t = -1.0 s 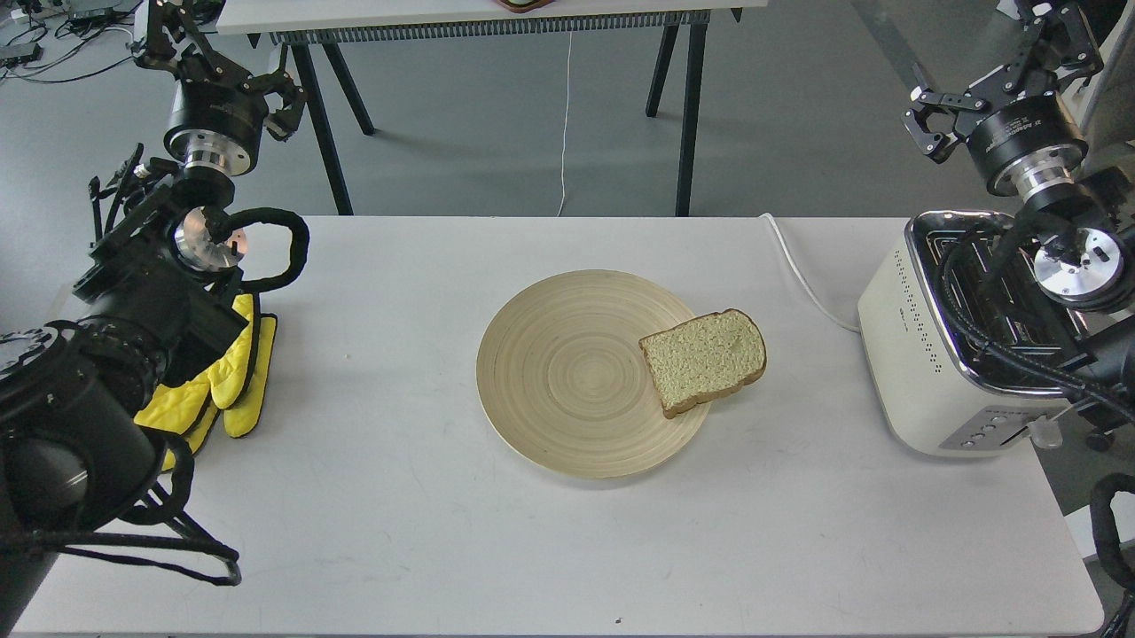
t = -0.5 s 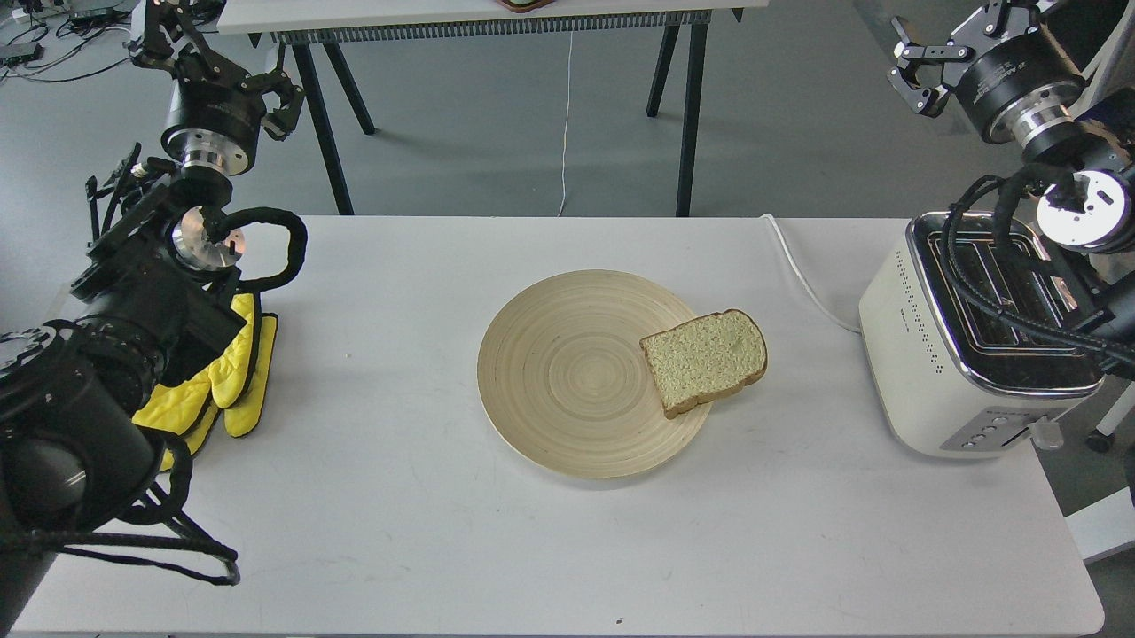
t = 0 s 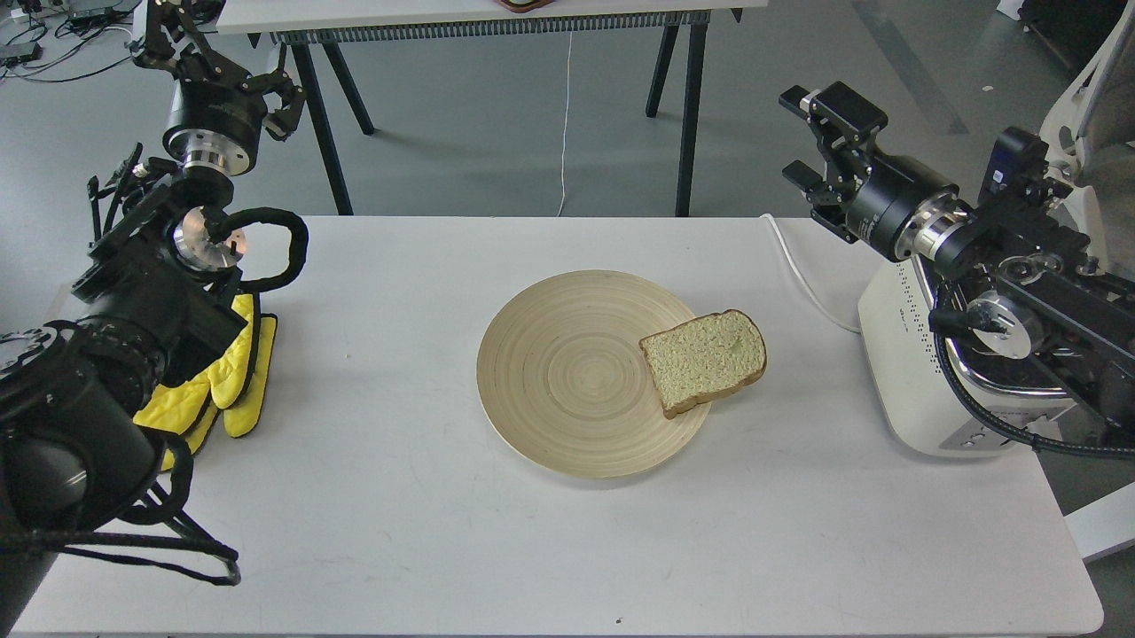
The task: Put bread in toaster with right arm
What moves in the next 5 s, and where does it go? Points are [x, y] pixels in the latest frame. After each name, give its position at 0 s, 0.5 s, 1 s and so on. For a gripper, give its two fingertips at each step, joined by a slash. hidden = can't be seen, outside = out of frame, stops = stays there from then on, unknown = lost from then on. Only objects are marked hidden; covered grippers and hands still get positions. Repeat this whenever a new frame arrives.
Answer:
slice of bread: [704, 362] [704, 362] [704, 362] [708, 353] [715, 339] [723, 324] [940, 226] [1043, 235] [1017, 248] [1022, 263] [1016, 274]
robot's right gripper: [793, 82]/[792, 151] [748, 249]/[773, 296] [754, 322]/[782, 357] [744, 339]/[764, 363] [735, 342]/[745, 354] [734, 322]/[737, 325] [957, 186]/[962, 188] [1116, 197]/[1123, 198] [1051, 218]/[1058, 220] [1067, 235]/[1074, 237] [1052, 249]/[1092, 258]

